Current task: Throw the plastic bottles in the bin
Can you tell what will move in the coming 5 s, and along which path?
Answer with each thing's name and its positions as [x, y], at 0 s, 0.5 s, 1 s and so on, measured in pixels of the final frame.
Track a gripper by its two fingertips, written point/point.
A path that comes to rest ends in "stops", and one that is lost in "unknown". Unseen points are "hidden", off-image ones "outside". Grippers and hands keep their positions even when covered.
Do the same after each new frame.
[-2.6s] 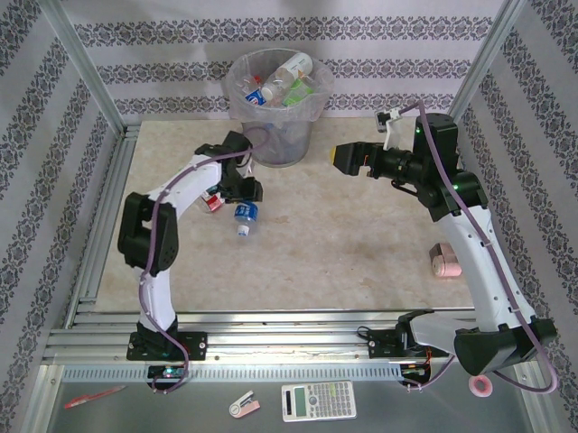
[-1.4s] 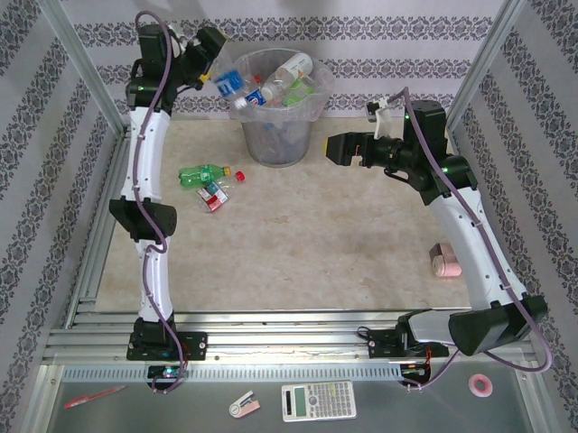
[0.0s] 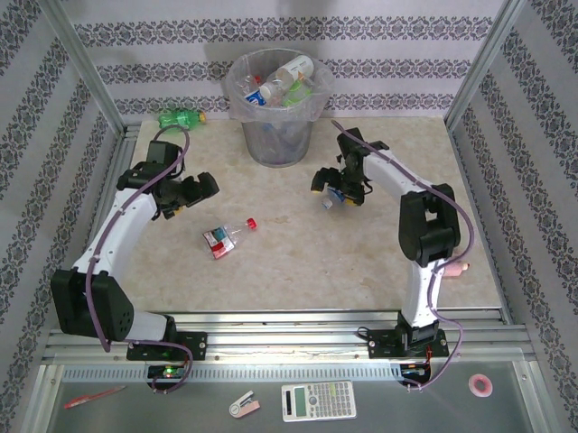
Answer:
clear bottle with blue label: [339, 191] [340, 175] [341, 169] [341, 175] [343, 180] [346, 184] [337, 102] [329, 20] [275, 106] [219, 220] [192, 253]
clear bottle with red label and cap: [228, 238] [228, 238] [228, 238] [228, 238] [228, 238] [228, 238] [228, 238] [228, 238] [227, 239] [227, 239] [258, 249]
green bottle with yellow cap: [181, 119] [180, 123] [180, 130] hidden hidden [176, 135] stops
robot's left gripper: [183, 206]/[212, 191] [164, 167]/[195, 151] [161, 163]/[191, 146] [173, 160]/[202, 145] [175, 164]/[202, 148] [180, 157]/[206, 141] [181, 147]/[206, 132] [176, 156]/[201, 140] [186, 176]/[208, 157] [198, 194]/[220, 174] [183, 227]/[210, 208]
robot's right gripper: [318, 191]/[345, 202] [330, 189]/[355, 197] [329, 187]/[354, 200] [333, 161]/[353, 183] [334, 167]/[350, 187] [336, 179]/[351, 189] [344, 38]/[359, 48] outside [291, 40]/[310, 55] [297, 36]/[322, 49] [278, 165]/[305, 171]

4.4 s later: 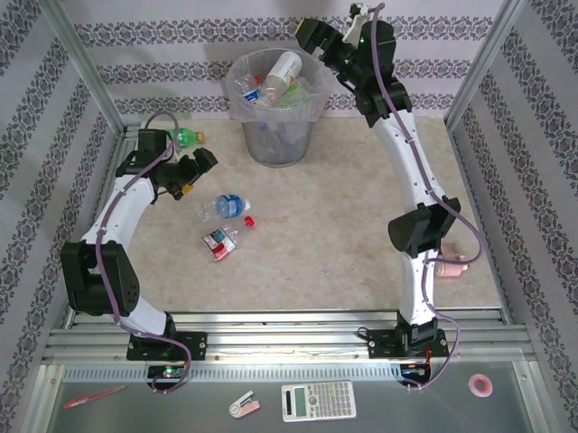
clear bottle with blue label: [224, 207] [193, 253] [185, 253] [183, 256] [181, 254] [189, 227] [199, 194] [198, 120] [214, 72] [259, 64] [258, 66]
clear bottle with red label and cap: [227, 239] [257, 252] [260, 240] stops
robot's left gripper: [193, 185]/[214, 165] [189, 227]/[214, 207] [193, 235]/[225, 224] [166, 247]/[201, 245] [167, 250]/[201, 252] [169, 254]/[195, 255] [193, 220]/[209, 214] [194, 108]/[203, 95] [199, 80]/[204, 63] [224, 68]/[236, 40] [180, 64]/[203, 38]
robot's right gripper: [302, 27]/[324, 42] [279, 155]/[305, 162] [270, 219]/[297, 217] [274, 223]/[300, 221] [279, 217]/[305, 218] [279, 207]/[305, 208] [284, 180]/[310, 184] [297, 164]/[323, 171] [309, 161]/[335, 169] [314, 164]/[339, 172] [313, 167]/[339, 175]

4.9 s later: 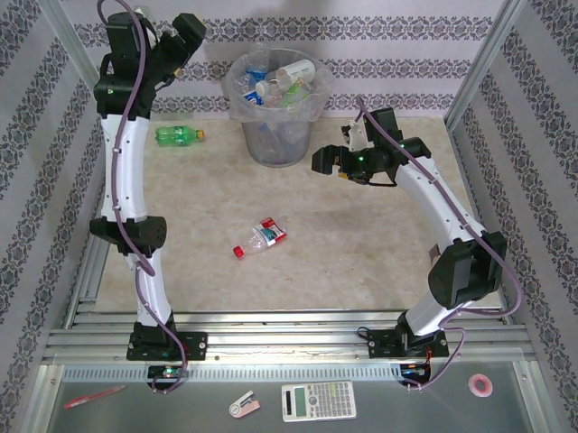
clear bottle with red label and cap: [261, 237] [261, 237] [261, 237] [259, 237] [253, 218] [243, 186] [233, 154] [249, 86] [254, 59] [248, 65] [248, 65]
robot's left gripper: [178, 57]/[198, 29] [225, 173]/[256, 171] [232, 236]/[262, 244] [244, 233]/[271, 243] [250, 239]/[267, 243] [232, 224]/[245, 216] [213, 224]/[223, 211] [226, 74]/[243, 43] [202, 152]/[224, 127] [169, 160]/[193, 136] [165, 143]/[185, 121]
robot's right gripper: [314, 167]/[339, 175] [313, 179]/[338, 187] [317, 185]/[342, 193] [319, 190]/[344, 198] [319, 190]/[345, 198] [320, 190]/[345, 198] [322, 189]/[347, 196] [329, 186]/[354, 194] [329, 191]/[353, 200] [328, 191]/[352, 199] [323, 187]/[347, 196]

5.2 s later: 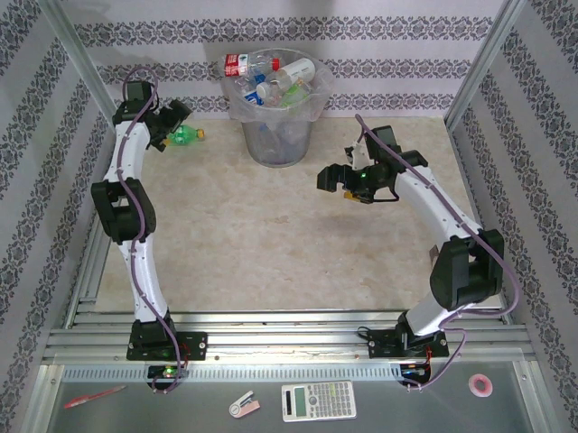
green bottle with yellow cap: [179, 136] [179, 136] [179, 136] [178, 136] [177, 135] [177, 135] [177, 135] [176, 148] [175, 164] [175, 175] [175, 185]
robot's left gripper: [168, 139]/[185, 116] [175, 145]/[186, 120] [174, 148]/[184, 123] [172, 155]/[181, 130] [169, 148]/[176, 123] [171, 149]/[176, 122] [172, 153]/[177, 127] [163, 173]/[174, 147] [166, 196]/[175, 168] [168, 193]/[174, 164] [175, 196]/[179, 180]
robot's right gripper: [319, 187]/[344, 196] [316, 183]/[341, 193] [315, 179]/[340, 188] [316, 176]/[341, 185] [316, 176]/[341, 186] [317, 176]/[342, 187] [316, 176]/[341, 185] [316, 178]/[341, 187] [313, 183]/[339, 191] [309, 188]/[335, 196] [314, 185]/[339, 194]

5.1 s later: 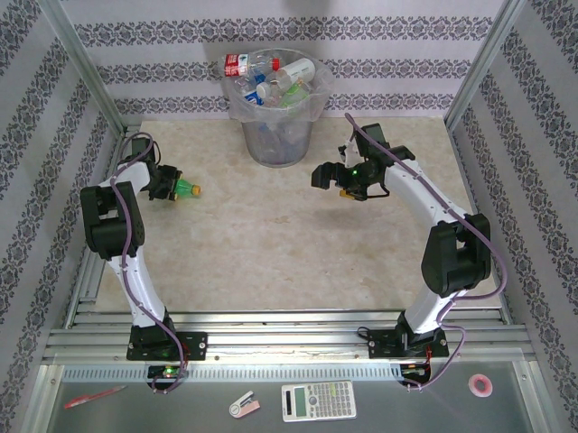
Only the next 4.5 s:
green bottle with yellow cap: [175, 187] [199, 186] [231, 191] [256, 180] [295, 81] [312, 63] stops
robot's left gripper: [176, 193]/[179, 181] [199, 186]/[207, 176] [234, 200]/[243, 191] [247, 216]/[256, 205] [258, 104]/[278, 75] [217, 128]/[239, 99] [200, 187]/[222, 161] [153, 239]/[186, 228] [156, 232]/[190, 230] [173, 208]/[203, 211]
robot's right gripper: [314, 185]/[339, 194] [319, 184]/[344, 192] [338, 176]/[363, 186] [345, 192]/[369, 201] [349, 199]/[373, 208] [351, 203]/[375, 213] [354, 204]/[378, 214] [375, 214]/[405, 217] [389, 213]/[420, 218] [372, 203]/[402, 203]

